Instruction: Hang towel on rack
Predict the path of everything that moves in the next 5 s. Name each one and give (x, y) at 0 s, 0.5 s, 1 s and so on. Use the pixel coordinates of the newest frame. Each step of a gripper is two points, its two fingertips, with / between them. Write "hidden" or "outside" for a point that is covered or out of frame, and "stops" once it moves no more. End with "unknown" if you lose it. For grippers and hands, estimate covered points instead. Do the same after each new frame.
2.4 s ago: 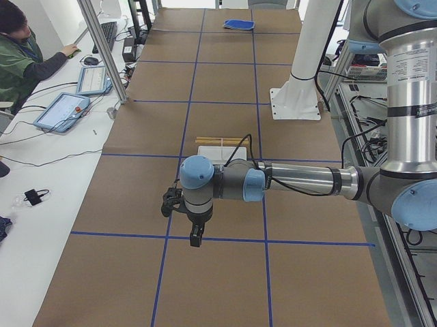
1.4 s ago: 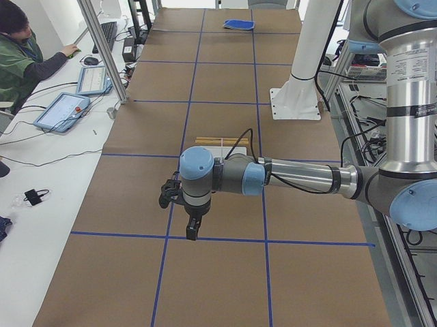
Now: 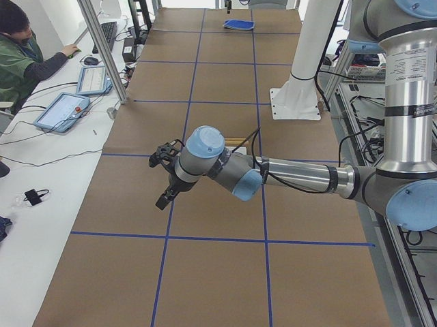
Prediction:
blue towel: (239, 25) (239, 25) (239, 25) (238, 24) (237, 24) (233, 24) (221, 26) (207, 30) (195, 36) (195, 50) (197, 64)
robot's left gripper: (161, 206)/(178, 188) (163, 207)/(180, 189) (162, 206)/(179, 188) (162, 204)/(179, 187) (162, 204)/(179, 187) (162, 204)/(179, 187) (161, 200)/(178, 184) (162, 182)/(180, 166) (165, 153)/(182, 136) (173, 125)/(190, 112) (187, 105)/(203, 93)
robot's right gripper: (228, 13)/(226, 7) (232, 17)/(229, 12) (231, 20)/(229, 14) (231, 23)/(229, 18) (230, 23)/(229, 21) (225, 22)/(225, 21) (215, 18)/(215, 18) (203, 14)/(202, 14) (190, 26)/(190, 25) (191, 44)/(190, 44) (196, 63)/(195, 63)

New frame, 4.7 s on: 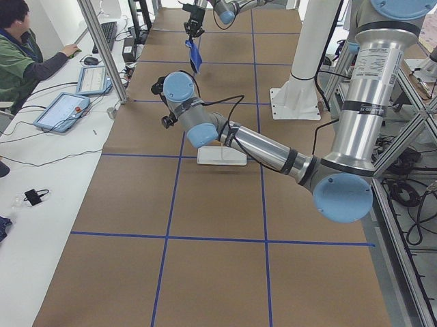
blue towel: (195, 56) (199, 69) (203, 83) (207, 97) (207, 98) (206, 98) (207, 100) (208, 104) (207, 107) (203, 111) (203, 122)
robot's left gripper: (177, 115)/(194, 103) (192, 101)/(207, 89) (191, 96)/(205, 85) (194, 94)/(207, 83) (198, 93)/(208, 84) (201, 94)/(208, 86) (206, 91)/(208, 89) (207, 91)/(207, 91) (204, 89)/(205, 88) (202, 90)/(202, 90) (201, 98)/(201, 97)
robot's right gripper: (193, 52)/(192, 52) (198, 68)/(197, 68) (204, 77)/(203, 77) (206, 84)/(205, 84) (206, 85)/(205, 85) (206, 85)/(205, 84) (205, 85)/(204, 84) (205, 84)/(203, 82) (212, 77)/(203, 70) (199, 63)/(192, 57) (188, 44)/(185, 38)

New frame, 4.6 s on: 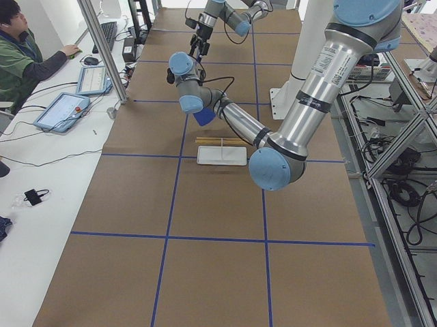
blue towel: (203, 112) (203, 124) (203, 135) (204, 140) (204, 145) stops
robot's left gripper: (201, 91)/(201, 90) (202, 101)/(202, 100) (210, 122)/(210, 121) (209, 139)/(209, 138) (211, 151)/(211, 150) (210, 163)/(211, 148) (194, 185)/(198, 164) (167, 230)/(178, 208) (180, 258)/(189, 234) (191, 256)/(198, 231) (194, 253)/(200, 228)
robot's right gripper: (197, 60)/(190, 54) (187, 42)/(185, 36) (186, 31)/(185, 24) (194, 21)/(192, 15) (199, 16)/(197, 10) (202, 14)/(200, 8) (209, 11)/(208, 5) (213, 10)/(212, 3) stops

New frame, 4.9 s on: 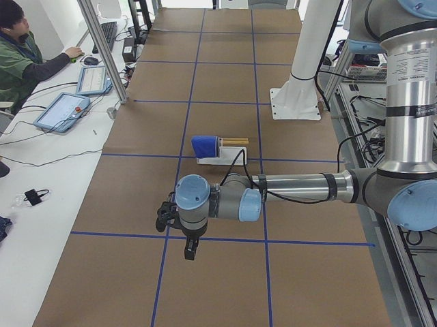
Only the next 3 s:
robot's left gripper: (192, 254)/(198, 228) (197, 251)/(203, 226) (198, 250)/(204, 225) (202, 253)/(208, 228) (206, 255)/(211, 230) stops

